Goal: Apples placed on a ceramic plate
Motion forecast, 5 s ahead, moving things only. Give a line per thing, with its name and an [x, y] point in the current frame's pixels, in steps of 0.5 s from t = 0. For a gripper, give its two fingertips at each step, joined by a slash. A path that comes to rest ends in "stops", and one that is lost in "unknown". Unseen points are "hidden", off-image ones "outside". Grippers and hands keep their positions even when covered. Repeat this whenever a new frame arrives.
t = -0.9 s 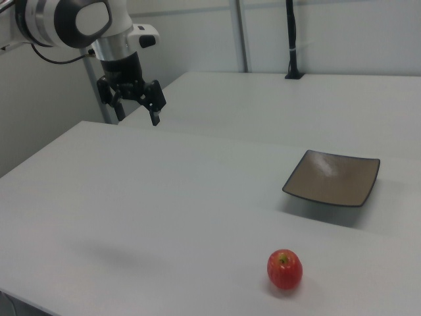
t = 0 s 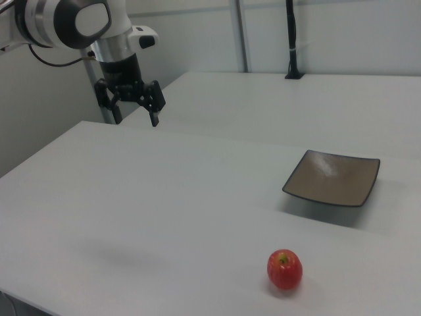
red apple: [285, 269] [285, 269] [285, 269] [285, 269] [285, 269] [285, 269] [286, 270] [286, 261] [285, 224] [291, 192] [313, 167]
gripper: [155, 125]/[122, 123] [169, 134]/[132, 135] [233, 145]/[194, 150] [282, 192]/[242, 195] [294, 238]/[255, 241] [302, 262]/[264, 269] [305, 272]/[272, 280] [305, 273]/[276, 281] [306, 242]/[275, 247] [302, 193]/[274, 192] [325, 173]/[302, 167]

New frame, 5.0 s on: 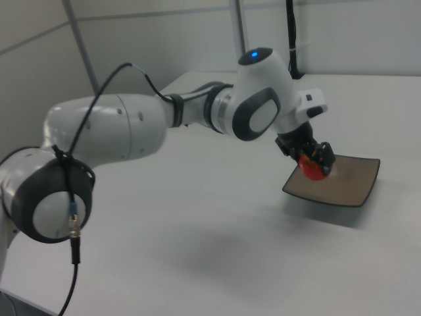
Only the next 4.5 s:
red apple: [315, 165] [320, 170] [324, 176] [324, 177] [324, 178] [323, 179] stops
gripper: [327, 173]/[304, 167] [335, 186]/[315, 179] [336, 184]/[317, 176] [338, 186]/[313, 175] [343, 177]/[318, 167] [344, 172]/[319, 162] [333, 132]/[306, 122] [249, 115]/[224, 104] [170, 114]/[144, 104] [153, 123]/[126, 114]

